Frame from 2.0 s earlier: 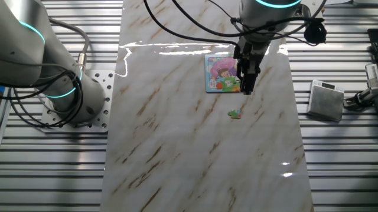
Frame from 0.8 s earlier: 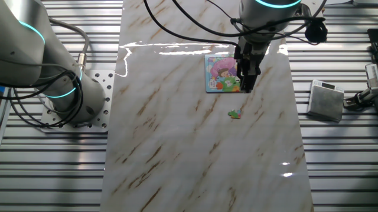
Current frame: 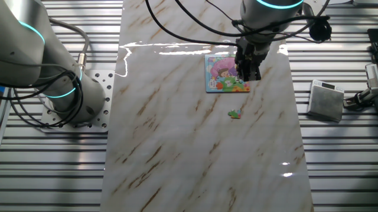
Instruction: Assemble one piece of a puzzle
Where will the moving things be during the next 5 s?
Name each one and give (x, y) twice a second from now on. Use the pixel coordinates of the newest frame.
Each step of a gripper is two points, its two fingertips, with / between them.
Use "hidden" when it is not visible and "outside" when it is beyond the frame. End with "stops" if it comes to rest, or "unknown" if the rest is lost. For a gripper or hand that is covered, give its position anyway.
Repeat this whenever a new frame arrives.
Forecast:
gripper: (240, 75)/(241, 77) (241, 76)/(241, 76) (241, 76)/(241, 76) (240, 76)/(240, 76) (240, 76)/(240, 76) (240, 76)/(240, 76) (240, 76)/(240, 76) (240, 76)/(240, 76) (240, 76)/(240, 76) (243, 79)/(243, 79) (248, 87)/(248, 87)

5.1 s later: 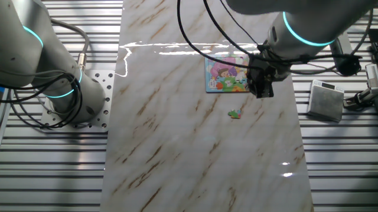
gripper: (248, 89)/(248, 89) (246, 96)/(246, 96) (245, 98)/(245, 98) (246, 98)/(246, 98) (245, 98)/(245, 98) (245, 99)/(245, 99) (245, 102)/(245, 102) (245, 101)/(245, 108) (244, 101)/(245, 113) (242, 104)/(242, 115) (241, 104)/(241, 116)

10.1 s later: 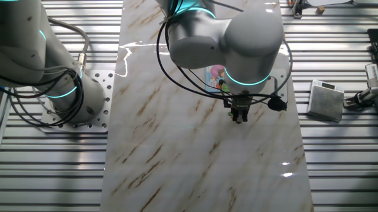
small green puzzle piece: (235, 114) (235, 114) (235, 114) (235, 110) (236, 107) (237, 101) (240, 95) (242, 91) (243, 89) stops
gripper: (239, 109)/(239, 118) (239, 110)/(239, 117) (239, 109)/(239, 116) (239, 108)/(239, 115) (240, 102)/(240, 109) (240, 95)/(241, 102) (243, 91)/(243, 97) (245, 86)/(246, 93) stops

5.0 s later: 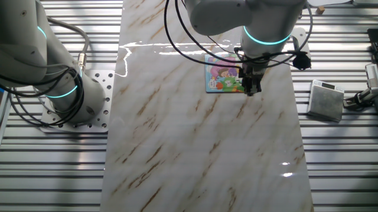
gripper: (247, 85)/(248, 91) (246, 84)/(247, 91) (246, 83)/(247, 89) (249, 79)/(250, 85) (250, 77)/(251, 83) (250, 77)/(250, 83) (249, 80)/(249, 81) (249, 80)/(249, 80) (253, 80)/(253, 80) (257, 80)/(257, 80) (262, 80)/(262, 80)

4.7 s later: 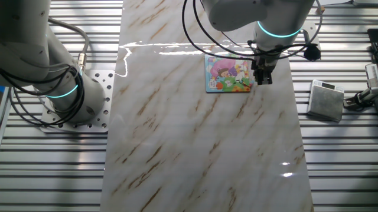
small green puzzle piece: (247, 82) (247, 82) (247, 82) (247, 82) (247, 82) (244, 82) (242, 82) stops
gripper: (258, 80)/(258, 80) (262, 81)/(262, 81) (262, 81)/(262, 81) (261, 81)/(261, 81) (257, 81)/(257, 81) (255, 80)/(255, 80) (252, 80)/(252, 80) (249, 80)/(249, 80) (249, 79)/(249, 79) (247, 74)/(247, 74) (245, 74)/(245, 74)

